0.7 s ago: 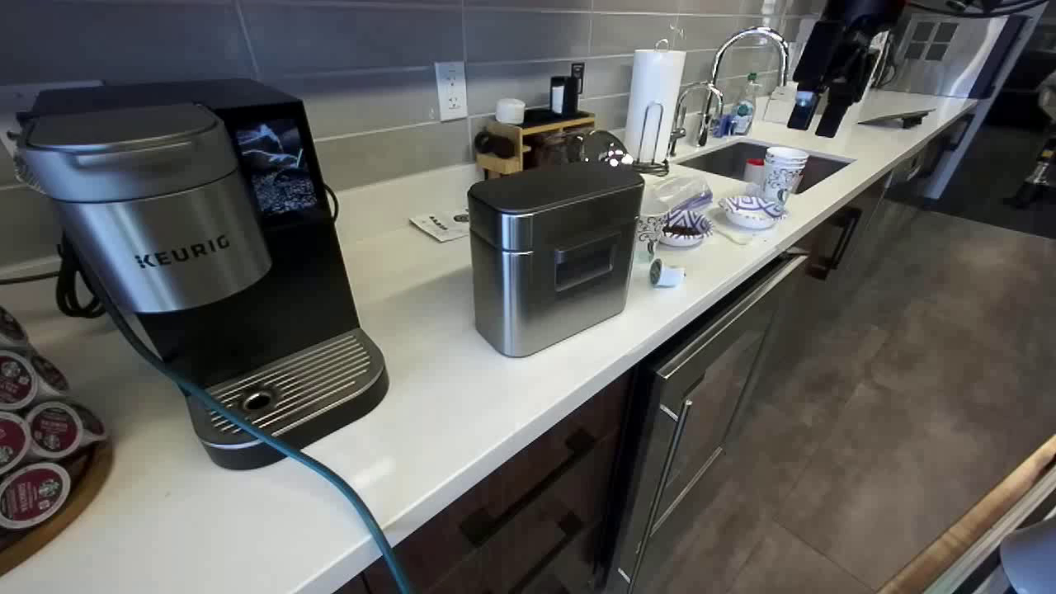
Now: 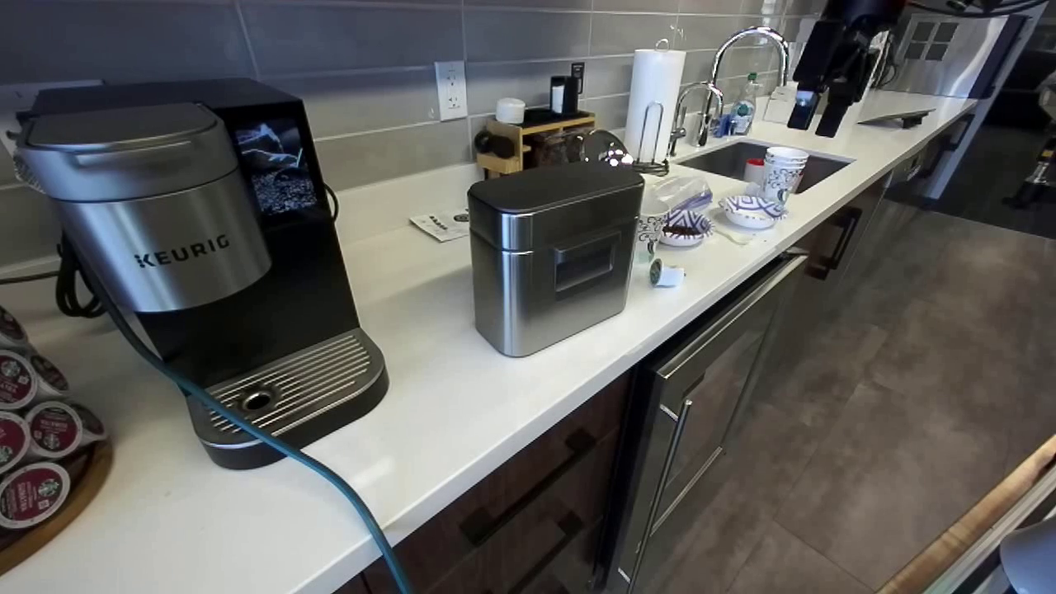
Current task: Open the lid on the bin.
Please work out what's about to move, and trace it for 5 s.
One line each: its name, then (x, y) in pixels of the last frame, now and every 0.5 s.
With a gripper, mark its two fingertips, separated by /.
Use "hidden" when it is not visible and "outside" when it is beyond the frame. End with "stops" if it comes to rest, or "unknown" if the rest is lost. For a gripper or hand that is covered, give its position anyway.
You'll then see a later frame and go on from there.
gripper: (824, 135)/(799, 130) (790, 124)/(782, 116) (698, 129)/(706, 119) (620, 150)/(634, 134) (576, 150)/(591, 134) (549, 164)/(566, 141) (541, 172)/(559, 144) (537, 174)/(551, 141) (536, 173)/(544, 135) (544, 165)/(545, 119) (553, 160)/(548, 108)

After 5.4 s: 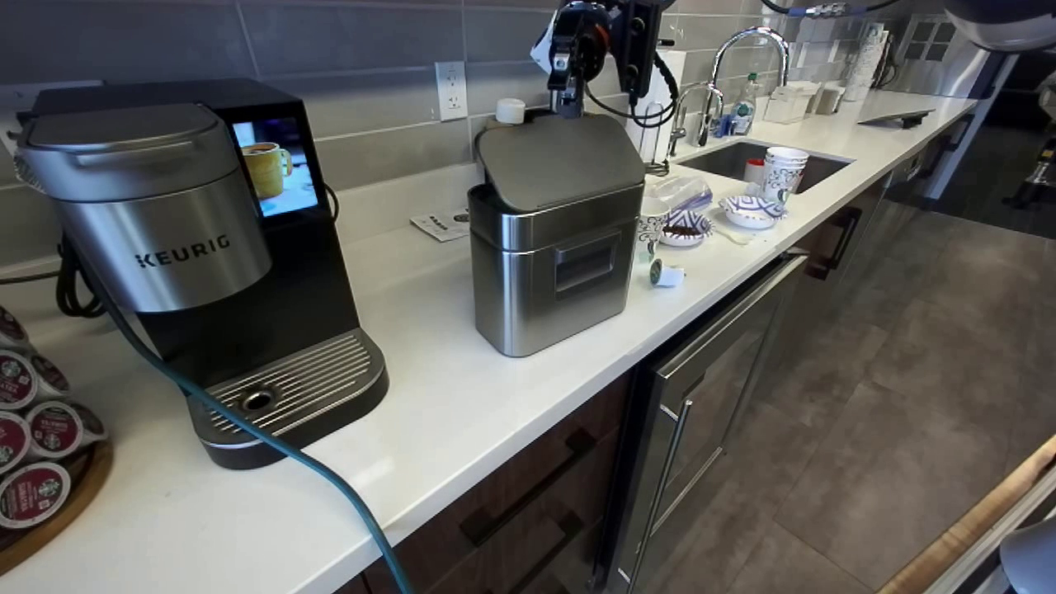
dark grey bin lid: (561, 162) (565, 158) (577, 151) (593, 153) stops
gripper: (562, 150)/(558, 95) (570, 143)/(579, 85) (592, 133)/(615, 74) (618, 131)/(651, 68) (631, 133)/(666, 70) (601, 130)/(627, 89) (590, 104)/(599, 82) (618, 64)/(601, 39) (675, 42)/(635, 19) (747, 39)/(697, 25) (764, 30)/(716, 24)

